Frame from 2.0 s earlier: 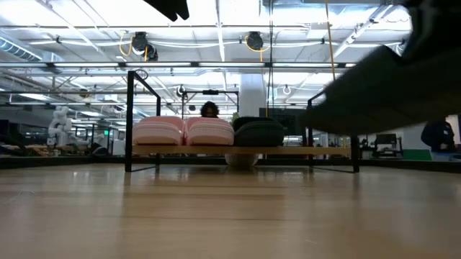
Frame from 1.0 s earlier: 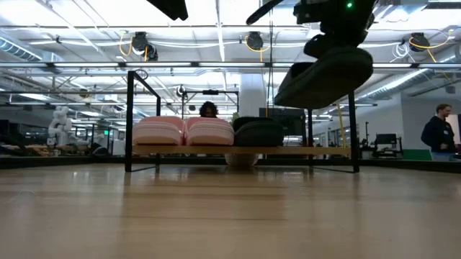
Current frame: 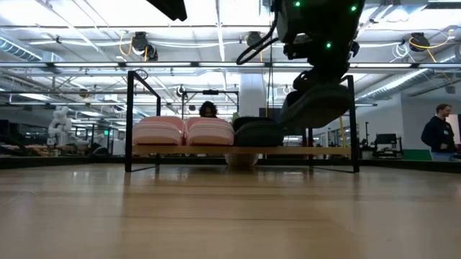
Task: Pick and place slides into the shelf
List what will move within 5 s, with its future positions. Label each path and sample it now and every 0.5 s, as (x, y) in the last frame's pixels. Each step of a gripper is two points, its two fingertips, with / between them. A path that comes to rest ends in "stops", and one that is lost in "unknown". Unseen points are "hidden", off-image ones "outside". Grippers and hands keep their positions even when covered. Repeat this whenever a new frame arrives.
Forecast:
black slide sandal: (314, 106) (313, 113) (311, 120) (312, 125) (313, 130) (315, 133) stops
robot's right gripper: (319, 103)/(319, 103) (316, 116)/(316, 116) (312, 118)/(312, 118) (311, 123)/(312, 122) (308, 124)/(312, 120) (308, 121)/(311, 117) (306, 114)/(310, 110) (301, 108)/(305, 105) (313, 93)/(315, 90) (350, 117)/(351, 115) (359, 117)/(359, 117)

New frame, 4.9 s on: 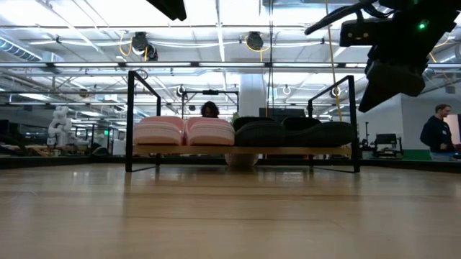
robot's left gripper: (177, 20)/(186, 21) (177, 20)/(186, 21) (177, 20)/(186, 21) (177, 20)/(186, 21) (177, 20)/(186, 20) (177, 20)/(186, 20) outside outside outside (90, 10)/outside (84, 17)/(83, 3)
robot's right gripper: (358, 116)/(358, 116) (365, 129)/(365, 129) (354, 130)/(354, 130) (355, 138)/(355, 138) (345, 138)/(345, 138) (359, 138)/(359, 138) (369, 105)/(369, 105) (369, 33)/(369, 33) outside outside (376, 1)/(376, 1)

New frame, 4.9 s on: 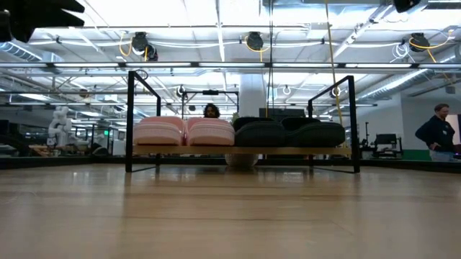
robot's left gripper: (86, 24)/(86, 11) (85, 19)/(83, 5) (86, 25)/(85, 13) (84, 26)/(82, 12) (92, 39)/(93, 27) (120, 31)/(120, 27) (111, 35)/(110, 34) (108, 42)/(108, 40) (109, 52)/(108, 50) (107, 64)/(106, 63) (108, 66)/(107, 65)
robot's right gripper: outside (366, 14)/(366, 14) (356, 29)/(356, 29) (384, 16)/(384, 16) (387, 20)/(387, 20) (390, 28)/(390, 28) (411, 13)/(411, 13) (393, 37)/(393, 37) (383, 58)/(383, 58) (384, 69)/(384, 69) (383, 70)/(383, 70)

